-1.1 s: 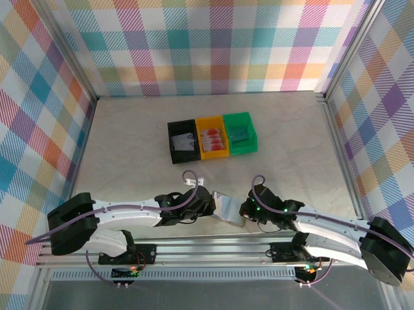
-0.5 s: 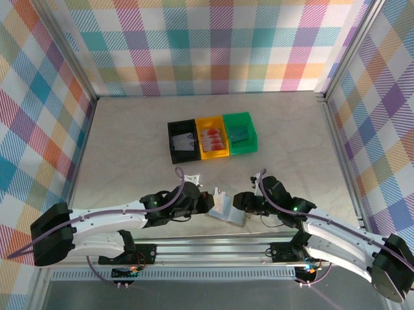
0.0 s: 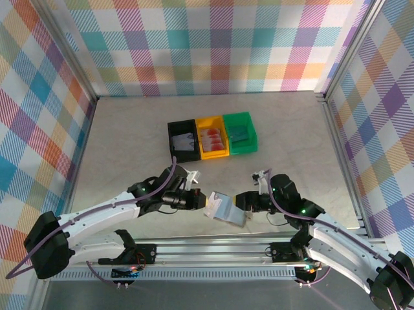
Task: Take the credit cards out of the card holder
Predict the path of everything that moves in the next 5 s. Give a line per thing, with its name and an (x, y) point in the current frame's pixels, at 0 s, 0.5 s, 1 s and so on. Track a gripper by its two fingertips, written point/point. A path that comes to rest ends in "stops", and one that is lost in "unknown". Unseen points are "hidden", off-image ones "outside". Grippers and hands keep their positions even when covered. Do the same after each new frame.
white patterned credit card: (213, 205) (217, 215) (218, 215) (216, 216) (214, 214) (214, 196) (193, 143) (186, 140) (184, 142) (184, 145) (186, 146)
robot's left gripper: (207, 203)/(207, 203) (212, 210)/(212, 210) (213, 209)/(213, 209) (212, 208)/(212, 208) (209, 206)/(210, 207) (181, 179)/(198, 187) (141, 171)/(167, 171) (132, 169)/(159, 167) stops
robot's right gripper: (233, 200)/(239, 199) (225, 204)/(229, 201) (222, 208)/(224, 205) (220, 212)/(221, 210) (221, 211)/(221, 210) (222, 193)/(222, 193) (198, 142)/(198, 141) (188, 138)/(188, 138) (183, 139)/(183, 139) (181, 142)/(182, 142) (178, 142)/(187, 143)

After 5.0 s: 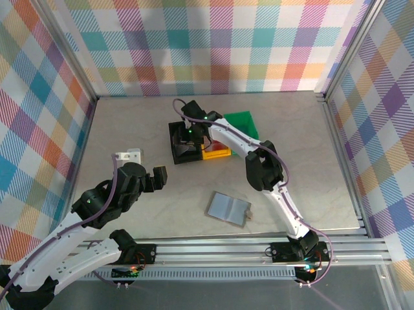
robot's left gripper: (134, 169)/(160, 168) (134, 169)/(160, 168) (125, 170)/(152, 165) (120, 171)/(147, 166) (124, 167)/(151, 162) (125, 162)/(150, 156) (120, 162)/(144, 154) (119, 159)/(142, 152) (124, 162)/(147, 156) (132, 154)/(154, 152) (131, 155)/(153, 153)
robot's right gripper: (178, 142)/(187, 143) (174, 125)/(190, 125) (208, 111)/(234, 103) (263, 137)/(289, 137) (281, 144)/(307, 148) (288, 149)/(313, 154) (289, 151)/(312, 156) (276, 151)/(298, 153) (277, 148)/(298, 149) stops

